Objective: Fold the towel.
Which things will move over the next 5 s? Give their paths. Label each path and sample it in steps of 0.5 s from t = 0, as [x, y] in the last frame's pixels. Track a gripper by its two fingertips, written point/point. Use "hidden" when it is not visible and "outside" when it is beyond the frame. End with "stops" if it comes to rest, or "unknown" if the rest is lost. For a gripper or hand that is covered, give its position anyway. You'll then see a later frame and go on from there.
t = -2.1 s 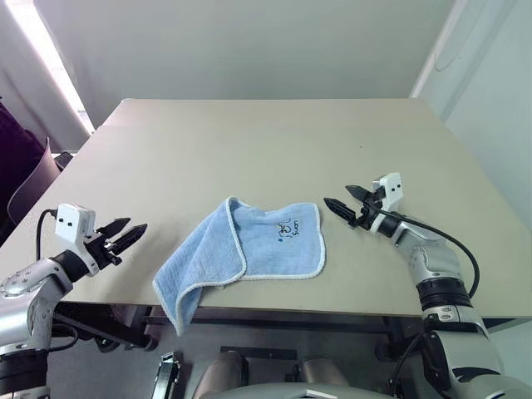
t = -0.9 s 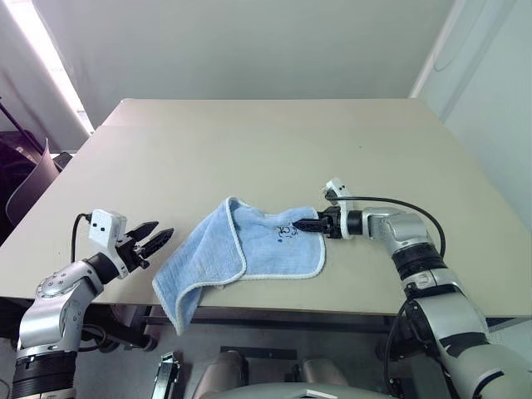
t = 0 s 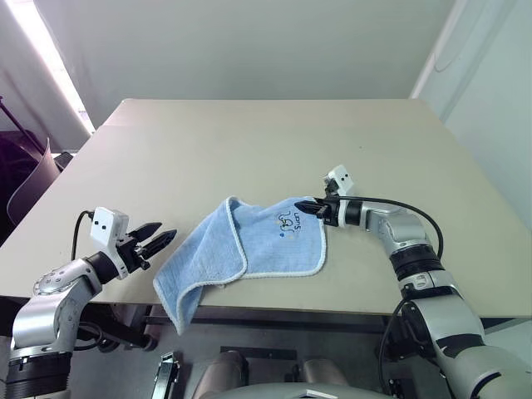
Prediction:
light blue towel: [236, 249] [237, 248] [238, 248] [240, 246] [242, 239] [242, 223] [242, 208] [243, 225] [246, 235] [246, 239] [246, 242]
left gripper: [162, 223]/[177, 230] [189, 235]/[204, 252] [221, 248]/[238, 275] [221, 244]/[228, 258] [185, 208]/[187, 210] [165, 206]/[168, 209] [146, 205]/[149, 208] [130, 221]/[132, 224] [131, 229]/[133, 232] [132, 235]/[135, 237] [133, 236]/[135, 238]
right gripper: [294, 204]/[297, 203] [296, 205]/[298, 203] [297, 206]/[299, 204] [298, 205]/[300, 204] [301, 199]/[303, 198] [313, 200]/[315, 199] [324, 201]/[327, 199] [334, 239]/[337, 234] [339, 259]/[341, 250] [343, 270]/[348, 254] [338, 266]/[346, 243]

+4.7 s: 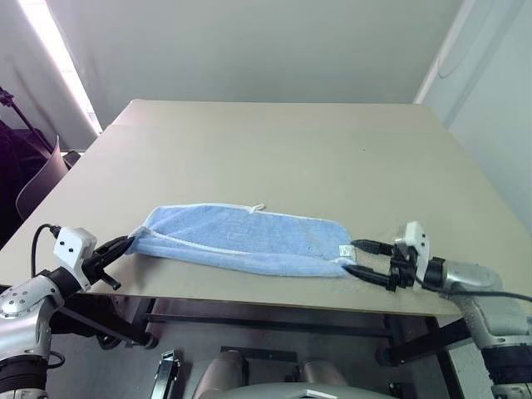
light blue towel: [245, 240] [247, 243] [248, 245] [248, 246] [247, 242] [247, 232] [246, 227] stops
left gripper: [132, 235]/[135, 238] [133, 236]/[136, 238] [135, 237]/[138, 239] [136, 237]/[138, 240] [138, 230]/[140, 232] [143, 209]/[145, 212] [147, 198]/[153, 201] [145, 196]/[161, 202] [148, 214]/[166, 224] [162, 233]/[177, 244] [169, 239]/[184, 251]
right gripper: [343, 266]/[350, 242] [334, 266]/[343, 244] [332, 276]/[339, 253] [332, 280]/[338, 266] [333, 265]/[338, 259] [334, 234]/[340, 229] [327, 217]/[336, 210] [325, 218]/[335, 213] [340, 227]/[347, 230] [342, 246]/[350, 251] [333, 249]/[342, 258]

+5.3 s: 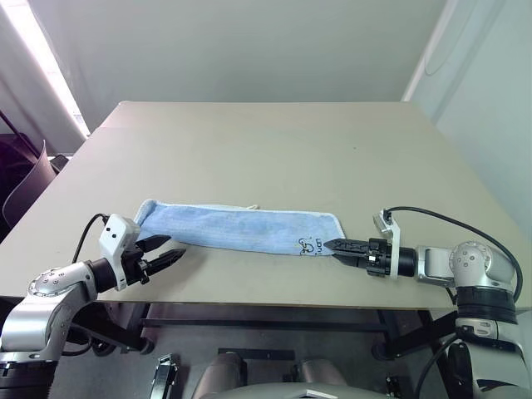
light blue towel: [239, 229] [239, 229] [275, 231] [280, 230] [257, 228] [246, 231] stops
left gripper: [171, 237]/[186, 249] [170, 237]/[185, 249] [169, 237]/[184, 249] [169, 237]/[185, 249] [169, 238]/[185, 250] [171, 238]/[186, 250] [168, 237]/[184, 249] [155, 232]/[174, 241] [145, 231]/[169, 237] [177, 234]/[185, 229] [186, 240]/[189, 238]
right gripper: [323, 244]/[332, 255] [322, 239]/[332, 251] [370, 240]/[375, 244] [370, 224]/[373, 226] [309, 220]/[312, 221] [266, 238]/[270, 237] [257, 225]/[261, 215] [255, 229]/[263, 216] [248, 223]/[263, 204] [241, 195]/[259, 174] [247, 198]/[267, 178]

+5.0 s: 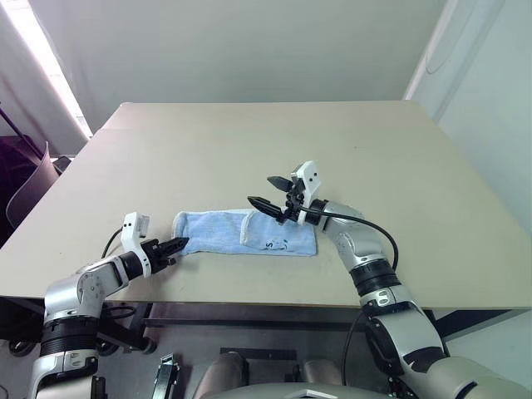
light blue towel: [244, 232] [220, 230] [205, 228] [213, 229] [221, 230] [225, 230] [226, 230] [227, 230] [227, 230] [221, 231] [215, 229]
left gripper: [186, 240]/[189, 238] [159, 223]/[162, 220] [150, 207]/[154, 207] [176, 200]/[184, 207] [202, 194]/[214, 208] [218, 195]/[231, 214] [227, 192]/[240, 213] [236, 189]/[249, 212] [197, 223]/[211, 247] [175, 241]/[194, 263] [172, 234]/[191, 255]
right gripper: [247, 198]/[267, 178] [259, 194]/[279, 176] [268, 191]/[288, 175] [271, 190]/[292, 175] [274, 190]/[295, 175] [274, 200]/[293, 183] [278, 221]/[293, 204] [282, 243]/[293, 224] [262, 243]/[264, 250] [238, 240]/[245, 243] [229, 235]/[234, 237]

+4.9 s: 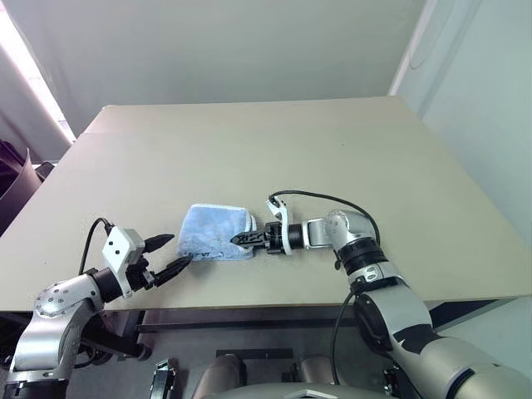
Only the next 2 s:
light blue towel: [216, 233] [213, 216] [229, 197] stops
left gripper: [175, 235]/[193, 257] [164, 230]/[185, 248] [136, 224]/[160, 238] [138, 226]/[162, 239] [141, 228]/[164, 240]
right gripper: [229, 240]/[234, 242] [229, 213]/[234, 215] [246, 204]/[251, 205] [268, 209]/[278, 197] [290, 214]/[305, 189]

